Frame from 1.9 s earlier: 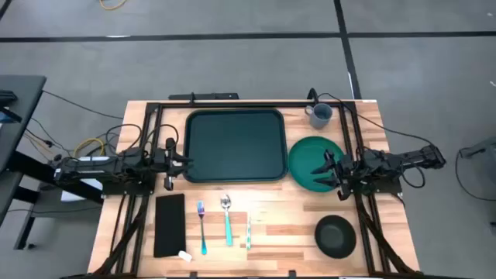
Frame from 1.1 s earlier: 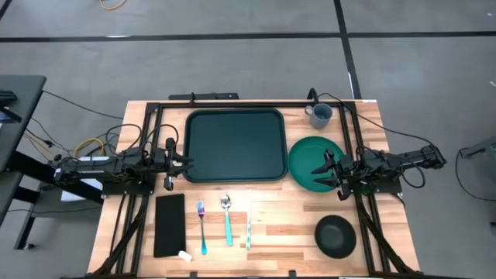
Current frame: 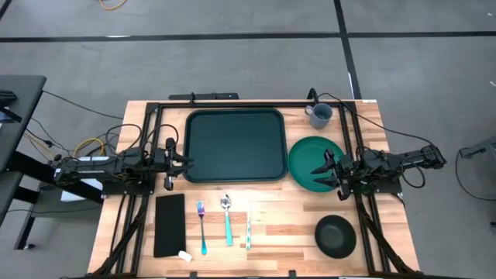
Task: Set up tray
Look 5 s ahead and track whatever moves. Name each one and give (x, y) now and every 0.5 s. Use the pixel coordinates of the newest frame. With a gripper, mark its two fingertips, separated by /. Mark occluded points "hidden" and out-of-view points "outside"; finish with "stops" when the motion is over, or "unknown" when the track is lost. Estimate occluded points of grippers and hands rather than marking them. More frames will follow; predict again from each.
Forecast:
robot's left gripper: (194, 161)/(194, 165) (194, 161)/(194, 164) (193, 152)/(193, 154) stops
robot's right gripper: (313, 180)/(311, 174) (313, 180)/(311, 174) (313, 173)/(312, 167) (337, 156)/(332, 151) (339, 137)/(334, 133) (287, 131)/(290, 126) (301, 102)/(306, 99) (311, 118)/(317, 115) (312, 117)/(318, 114) (313, 122)/(318, 120) (314, 119)/(314, 119)

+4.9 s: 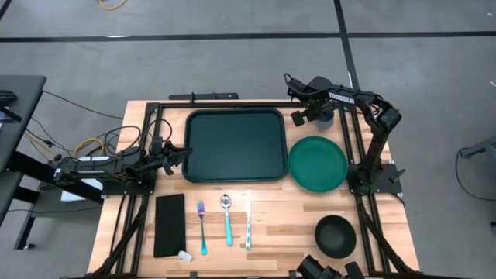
grey-blue mug: (323, 118) (295, 103) (272, 111) (272, 112) (271, 113) (269, 115) stops
robot's right gripper: (314, 120)/(315, 120) (289, 106)/(289, 106) (268, 115)/(268, 115) (265, 119)/(265, 119) (266, 117)/(266, 117) (264, 119)/(264, 119) (262, 120)/(264, 118) (259, 114)/(267, 108) (264, 143)/(270, 136) (285, 177)/(290, 170) (296, 186)/(302, 181)

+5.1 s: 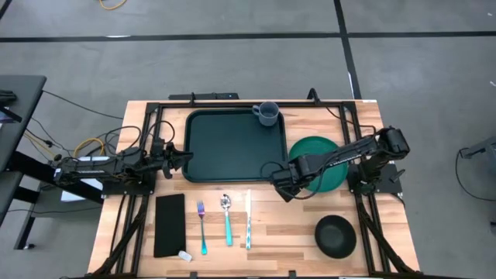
green plate: (318, 164) (318, 165) (318, 165) (315, 162) (312, 160) (291, 158) (271, 157) (258, 156) (256, 154) stops
robot's right gripper: (296, 187)/(302, 182) (296, 184)/(301, 179) (294, 184)/(297, 180) (299, 181)/(299, 181) (293, 175)/(293, 174) (279, 172)/(279, 172) (269, 178)/(269, 178) (264, 177)/(264, 177) (260, 177)/(260, 175) (262, 173)/(262, 172) (273, 171)/(278, 165)

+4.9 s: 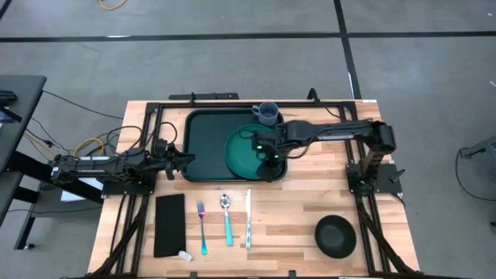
black bowl: (336, 236) (336, 236) (336, 236) (336, 236) (337, 236) (334, 228) (313, 194) (290, 162) (273, 144) (262, 134) (259, 139)
robot's right gripper: (267, 170)/(270, 165) (292, 196)/(303, 190) (313, 233)/(324, 230) (309, 249)/(318, 245) (318, 244)/(325, 240) (320, 241)/(321, 241) (301, 210)/(301, 210) (275, 163)/(275, 163) (260, 153)/(260, 153) (255, 158)/(255, 158) (252, 160)/(252, 160)

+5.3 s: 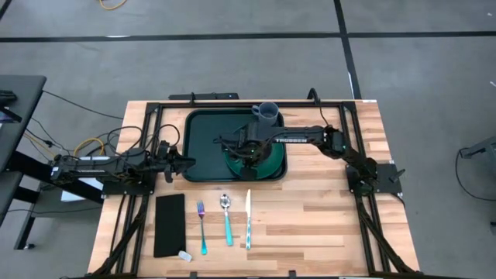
robot's left gripper: (196, 160)/(195, 162) (196, 160)/(195, 162) (196, 160)/(195, 162) (196, 162)/(195, 164) (195, 164)/(195, 166) (193, 158)/(192, 161) (183, 147)/(182, 150) (185, 167)/(185, 169) (181, 192)/(181, 195) (176, 200)/(176, 204) (179, 198)/(179, 202)
robot's right gripper: (252, 163)/(252, 163) (253, 165)/(254, 163) (253, 160)/(254, 156) (243, 149)/(246, 142) (242, 161)/(244, 151) (274, 154)/(274, 143) (300, 158)/(298, 148) (309, 163)/(304, 156) (322, 166)/(316, 160) (329, 166)/(323, 160) (329, 166)/(323, 160)

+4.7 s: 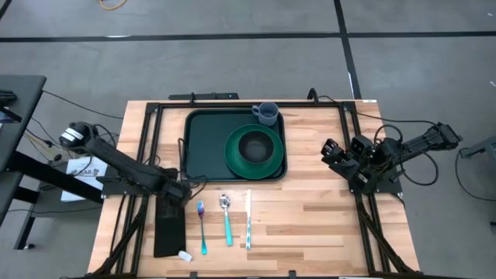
black folded napkin: (170, 226) (170, 226) (170, 223) (171, 216) (175, 201) (186, 177) (196, 163) (201, 152) (203, 146) stops
robot's left gripper: (177, 197)/(177, 201) (176, 200)/(177, 205) (178, 194)/(179, 202) (179, 198)/(179, 198) (182, 181)/(182, 181) (191, 159)/(191, 159) (203, 143)/(203, 144) (204, 133)/(204, 133) (207, 131)/(207, 131) (206, 127)/(206, 130) (207, 121)/(209, 129)

